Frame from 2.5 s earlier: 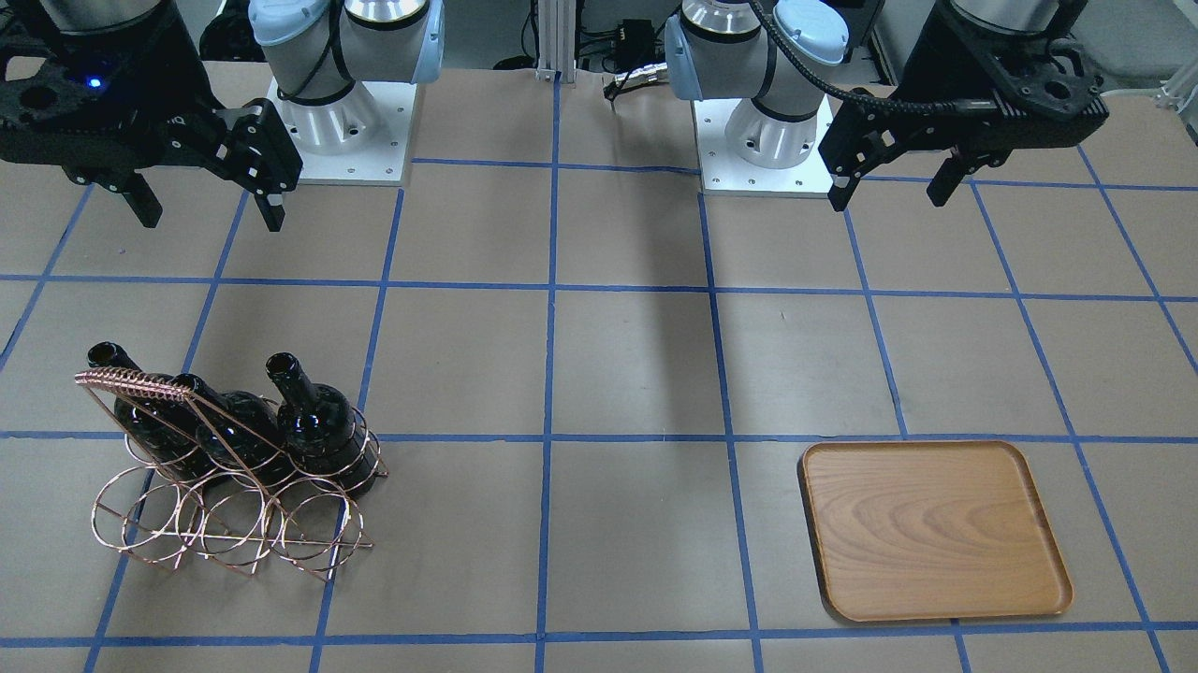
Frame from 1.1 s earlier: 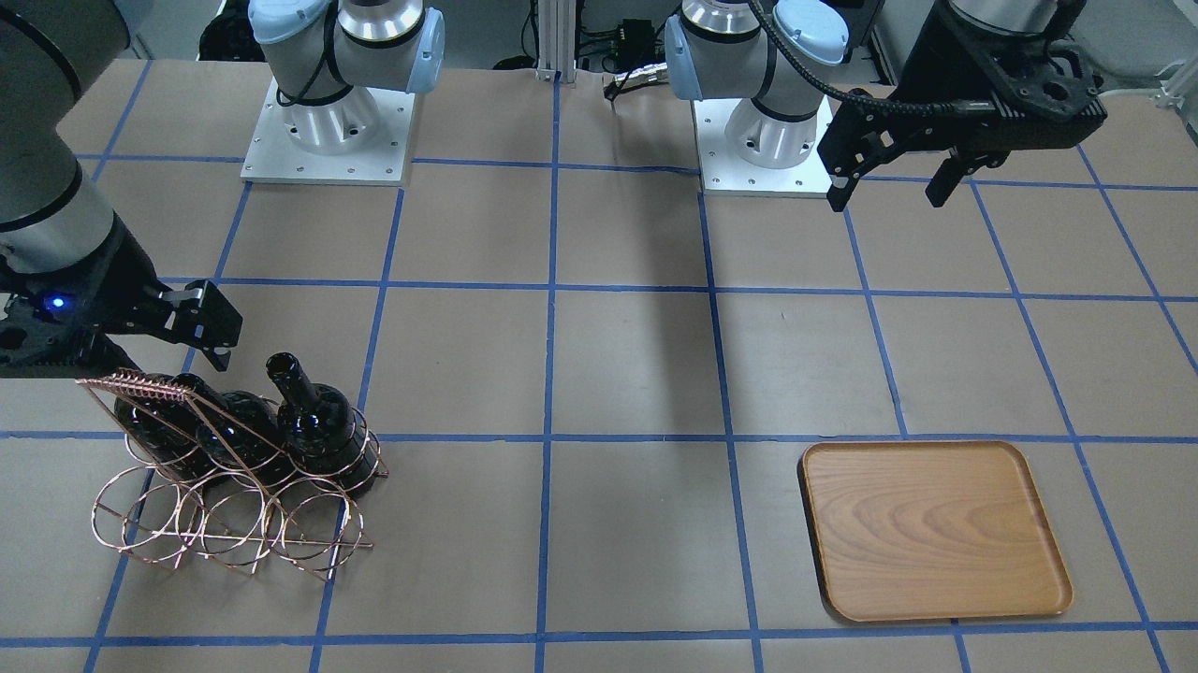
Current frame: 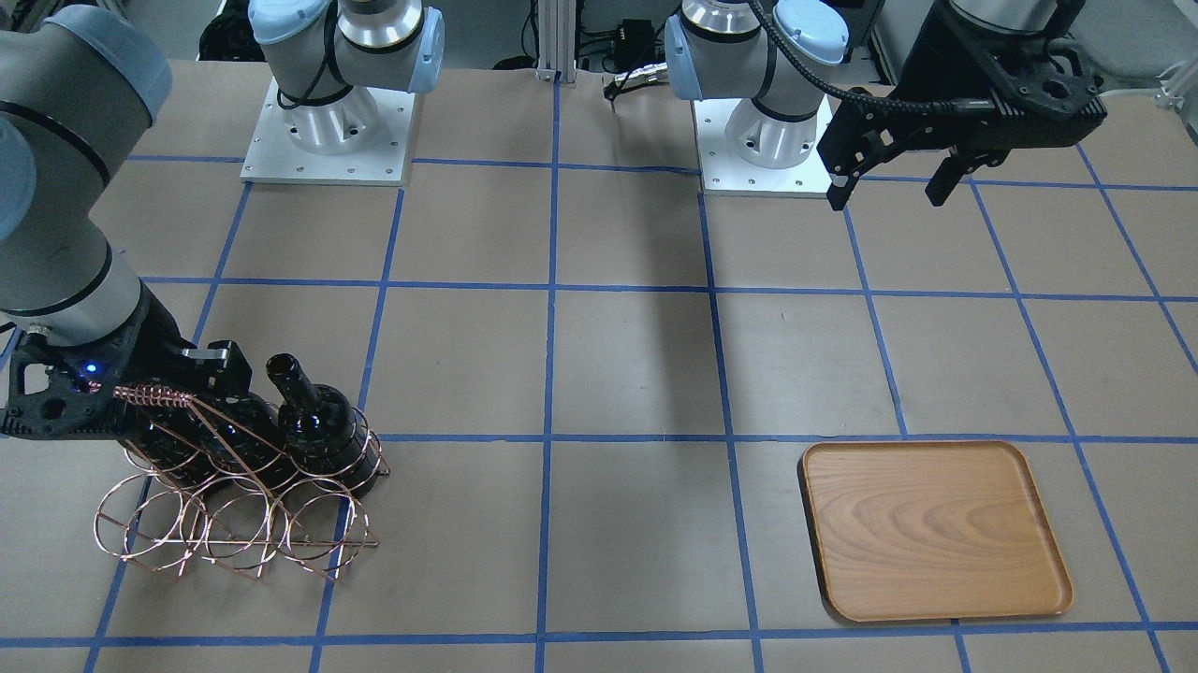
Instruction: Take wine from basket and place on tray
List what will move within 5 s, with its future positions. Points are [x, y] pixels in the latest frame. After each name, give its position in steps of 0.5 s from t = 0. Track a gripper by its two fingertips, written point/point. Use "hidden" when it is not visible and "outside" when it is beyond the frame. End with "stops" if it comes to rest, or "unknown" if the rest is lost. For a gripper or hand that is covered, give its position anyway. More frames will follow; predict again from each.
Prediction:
dark wine bottle: [238, 432] [238, 432] [238, 432] [238, 432] [238, 432] [236, 429] [222, 366] [202, 272] [319, 287] [447, 309] [576, 332]
robot's right gripper: [233, 404]/[152, 406] [221, 408]/[169, 409] [230, 405]/[173, 407] [238, 398]/[182, 400] [235, 396]/[185, 398] [227, 394]/[193, 395] [200, 348]/[163, 350] [172, 187]/[130, 187] [370, 154]/[332, 153] [549, 227]/[517, 225] [611, 279]/[582, 276]

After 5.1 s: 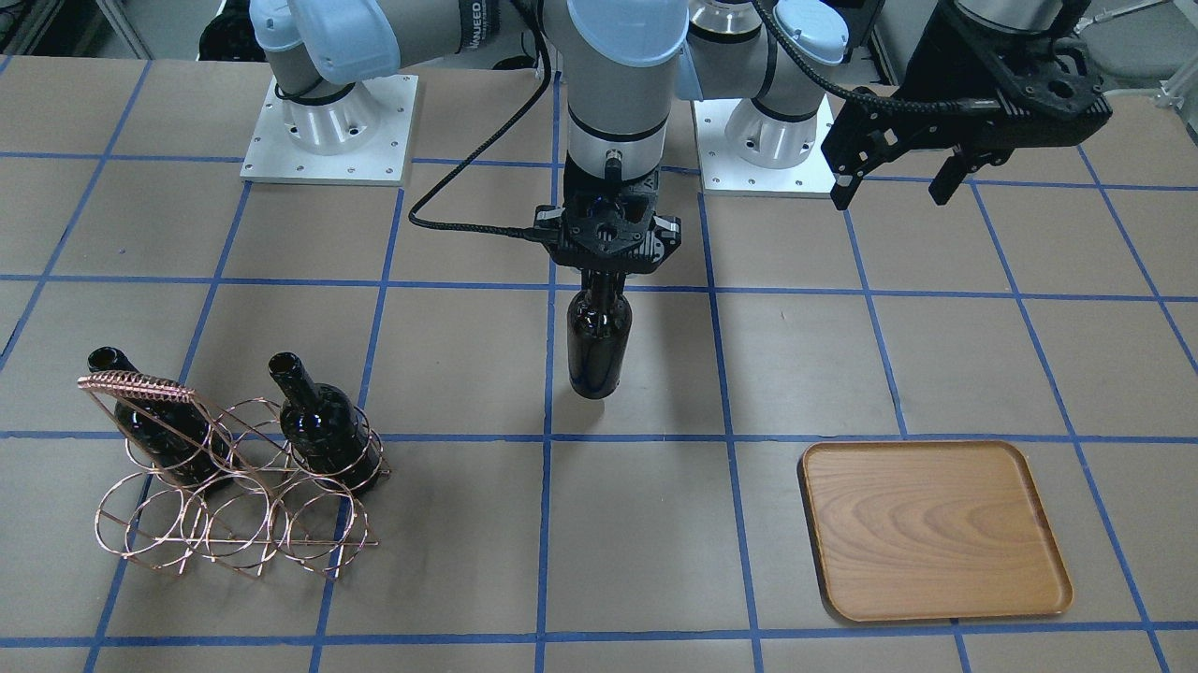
dark wine bottle: [599, 336] [602, 346] [603, 350] [603, 350] [603, 350] [603, 350] [603, 350] [630, 363] [686, 389] [792, 433] [945, 492]
robot's left gripper: [930, 200]/[841, 204] [930, 199]/[841, 203] [930, 200]/[840, 204] [921, 209]/[832, 213] [801, 246]/[714, 251] [675, 291]/[593, 290] [651, 304]/[589, 303] [632, 306]/[604, 306] [676, 321]/[646, 320] [858, 397]/[826, 392] [1028, 453]/[995, 447]
robot's right gripper: [615, 284]/[586, 281] [620, 294]/[592, 291] [623, 301]/[591, 298] [584, 284]/[498, 282] [354, 232]/[246, 240] [310, 210]/[199, 220] stops

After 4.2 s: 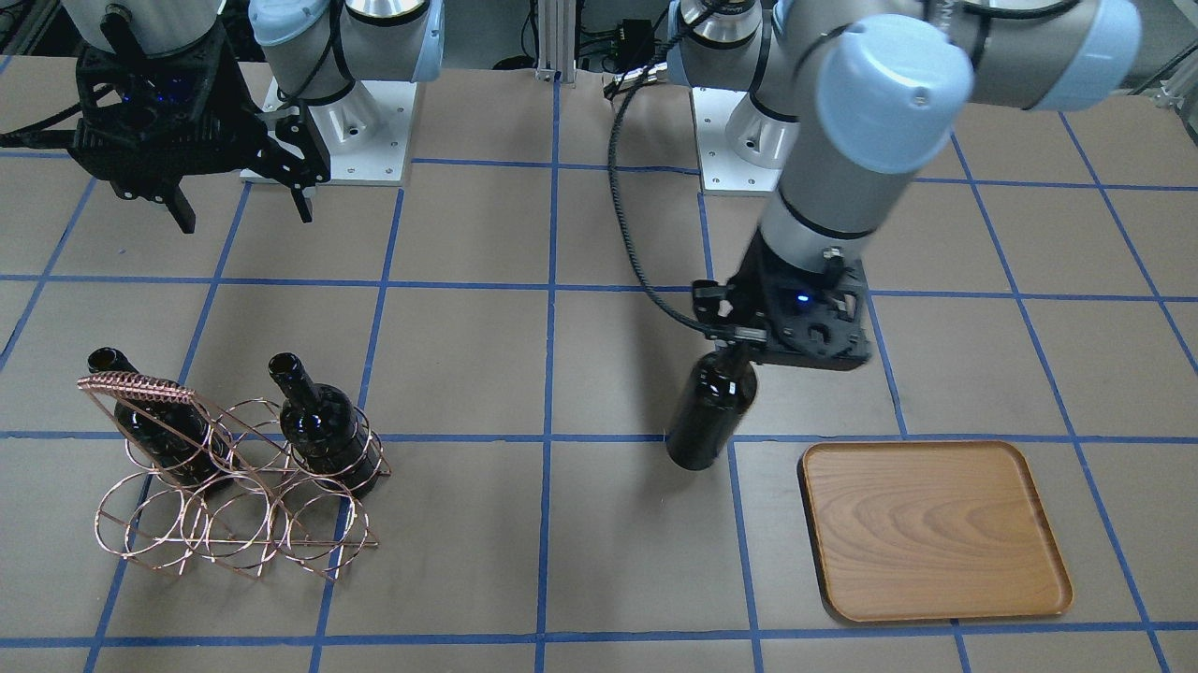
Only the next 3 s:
dark wine bottle: [713, 402] [867, 461] [975, 503] [981, 503] stops
robot's left gripper: [751, 352]/[721, 349] [960, 440]/[926, 434] [1059, 450]/[1026, 444] [1064, 445]/[1032, 440] [1090, 436]/[1017, 424] [1058, 316]/[963, 311] [885, 222]/[792, 225]

